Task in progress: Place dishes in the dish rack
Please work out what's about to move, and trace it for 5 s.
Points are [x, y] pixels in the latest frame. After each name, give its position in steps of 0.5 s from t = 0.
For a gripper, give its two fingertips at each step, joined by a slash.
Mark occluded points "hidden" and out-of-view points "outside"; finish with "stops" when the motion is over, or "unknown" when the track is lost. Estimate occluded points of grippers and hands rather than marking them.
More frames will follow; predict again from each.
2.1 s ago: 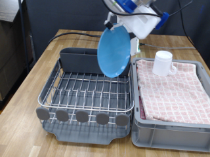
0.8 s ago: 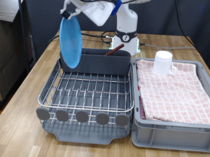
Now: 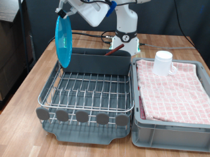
blue plate: [64, 40] [62, 39] [60, 39] [57, 45] [55, 52] [56, 59] [56, 65] [58, 70] [61, 75] [61, 78] [59, 81]
gripper: [58, 15]/[59, 16] [56, 15]/[56, 15] [55, 15]/[56, 15] [53, 19]/[53, 19] [52, 30]/[53, 31] [52, 39]/[53, 39] [52, 45]/[52, 45] [55, 51]/[55, 52] [57, 57]/[58, 57] [58, 59]/[59, 60] [56, 56]/[68, 64]

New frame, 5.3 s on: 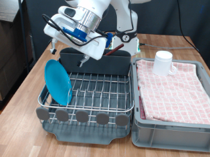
gripper: [56, 56]/[75, 65] [52, 49]/[76, 58] [51, 39]/[76, 47] [50, 27]/[76, 36] [55, 27]/[81, 33] [79, 16]/[106, 19] [108, 13]/[132, 14] [118, 11]/[141, 12] [150, 10]/[170, 9] [177, 8]/[194, 7] [183, 14]/[198, 12]

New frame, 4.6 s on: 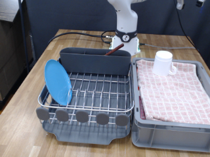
gripper: [181, 8]/[196, 6] [183, 18]/[198, 16] [185, 30]/[199, 28] [189, 40]/[201, 36] [192, 52]/[203, 47] [188, 58]/[199, 52] [182, 64]/[193, 58] [177, 67]/[187, 61] [173, 70]/[183, 63] [172, 70]/[179, 65] [174, 68]/[175, 67]

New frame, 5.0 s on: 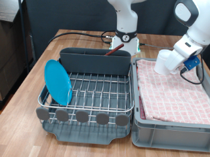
white mug: [165, 63] [167, 59] [170, 53] [171, 48] [164, 49] [157, 51] [150, 55] [147, 61] [143, 64] [140, 67] [136, 75]
gripper: [174, 68]/[175, 67] [175, 65]/[176, 64] [180, 59]/[181, 58] [181, 52]/[183, 52] [179, 54]/[180, 54] [162, 55]/[164, 55] [157, 59]/[159, 59] [152, 64]/[154, 65] [147, 66]/[149, 67] [144, 69]/[147, 70] [139, 78]/[142, 79]

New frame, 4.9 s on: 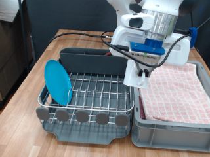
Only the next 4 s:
white mug: [136, 73] [133, 84] [129, 94] [125, 105] [123, 115] [122, 124] [121, 128] stops
gripper: [140, 76]/[143, 77] [136, 87]/[139, 87] [132, 97]/[135, 98] [128, 108]/[131, 109] [127, 119]/[129, 120] [125, 126]/[131, 126] [117, 126]/[140, 127] [116, 116]/[144, 117] [120, 98]/[149, 100]

